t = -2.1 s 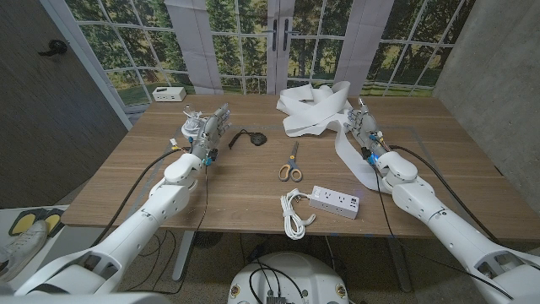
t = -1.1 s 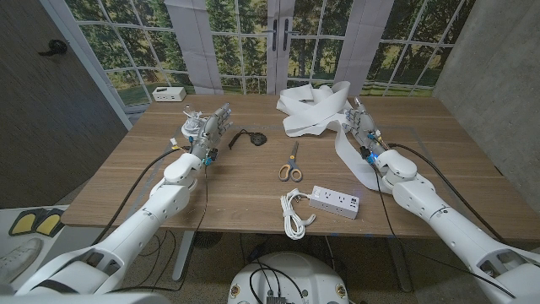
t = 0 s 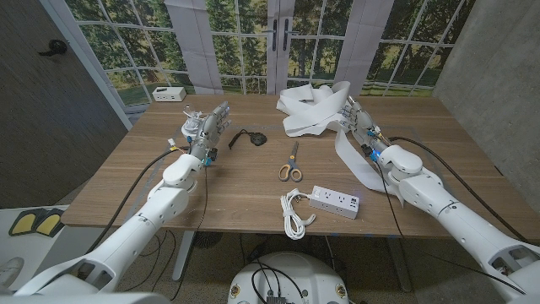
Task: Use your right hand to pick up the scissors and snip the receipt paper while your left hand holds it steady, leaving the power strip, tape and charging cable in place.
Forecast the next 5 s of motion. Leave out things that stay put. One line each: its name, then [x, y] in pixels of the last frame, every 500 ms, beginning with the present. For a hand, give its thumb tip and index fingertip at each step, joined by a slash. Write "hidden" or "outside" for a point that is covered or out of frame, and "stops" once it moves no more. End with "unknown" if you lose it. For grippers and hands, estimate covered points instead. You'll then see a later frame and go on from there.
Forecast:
right robot hand: [349, 96]/[344, 105] [346, 97]/[341, 104] [339, 98]/[339, 102] [333, 102]/[336, 100] [328, 106]/[333, 97] [323, 108]/[328, 95] [321, 109]/[323, 94] [319, 110]/[319, 94] [315, 112]/[315, 96] [311, 114]/[310, 97] [306, 115]/[304, 98]

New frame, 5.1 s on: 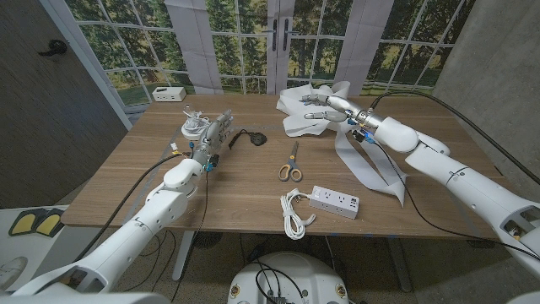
left robot hand: [229, 110]/[232, 117] [227, 110]/[230, 117] [225, 110]/[228, 117] [224, 111]/[228, 118] [223, 111]/[227, 118] [223, 111]/[227, 118] [224, 111]/[228, 118] [224, 114]/[227, 120] [224, 116]/[227, 122] stops
right robot hand: [305, 116]/[303, 98] [301, 117]/[297, 97] [298, 117]/[293, 97] [295, 119]/[289, 98] [293, 120]/[286, 99] [292, 122]/[283, 101] [292, 122]/[281, 101] [291, 125]/[279, 104] [290, 128]/[277, 106] [290, 131]/[275, 109] [291, 134]/[274, 111]

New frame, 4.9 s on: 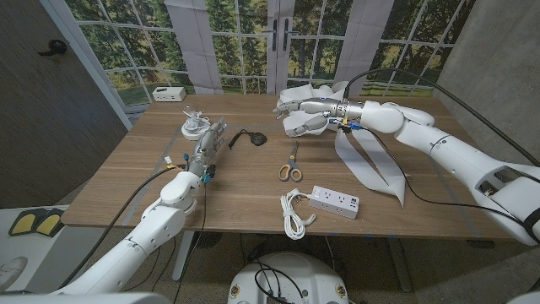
right robot hand: [290, 133]/[273, 111] [292, 135]/[275, 115] [293, 136]/[276, 118] [294, 138]/[276, 123] [294, 140]/[276, 126] [295, 142]/[276, 129] [295, 144]/[277, 132] [297, 147]/[279, 135] [300, 150]/[281, 138] [302, 153]/[283, 141] [303, 155]/[284, 144]

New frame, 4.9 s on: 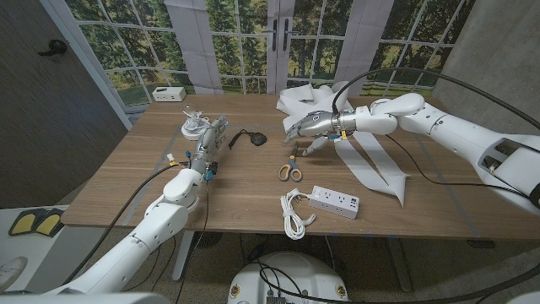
right robot hand: [303, 155]/[284, 144] [303, 155]/[284, 147] [302, 157]/[284, 148] [302, 159]/[283, 151] [301, 161]/[283, 153] [301, 162]/[283, 155] [302, 162]/[283, 156] stops

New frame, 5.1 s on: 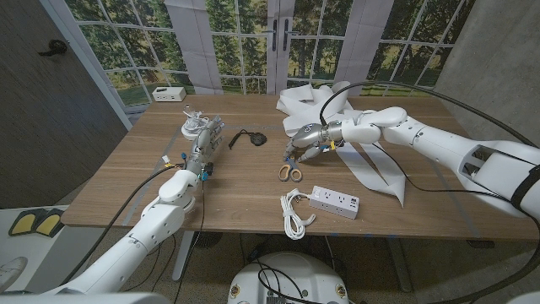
scissors with yellow and gray handles: [291, 165] [290, 165] [290, 165] [290, 162] [290, 156] [291, 150] [291, 132] [295, 111] [300, 101] [304, 97] [306, 94]
left robot hand: [217, 116]/[223, 122] [218, 117]/[224, 123] [219, 118]/[225, 124] [220, 118]/[226, 124] [221, 118]/[226, 124] [222, 118]/[227, 124] [221, 117]/[227, 124] [221, 115]/[227, 121] [222, 113]/[228, 118] [223, 110]/[228, 115] [224, 109]/[230, 112]
right robot hand: [298, 160]/[285, 160] [298, 161]/[286, 160] [298, 161]/[287, 160] [298, 158]/[288, 157] [299, 153]/[290, 151] [300, 148]/[291, 144] [301, 134]/[292, 126] [305, 118]/[297, 107] [308, 110]/[302, 97] [309, 106]/[306, 91] [314, 103]/[309, 89]

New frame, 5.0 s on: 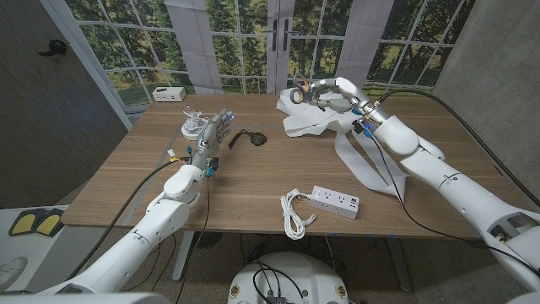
scissors with yellow and gray handles: [306, 94] [307, 93] [308, 92] [308, 92] [309, 93] [309, 94] [308, 95] [305, 95] [303, 97] [303, 101] [302, 104]
left robot hand: [224, 109]/[230, 112] [221, 102]/[230, 106] [221, 96]/[232, 101] [224, 94]/[237, 101] [228, 91]/[242, 101] [229, 89]/[243, 100] [230, 88]/[244, 100] [235, 90]/[251, 103] [237, 94]/[255, 108] [241, 96]/[256, 111] [246, 104]/[256, 115]

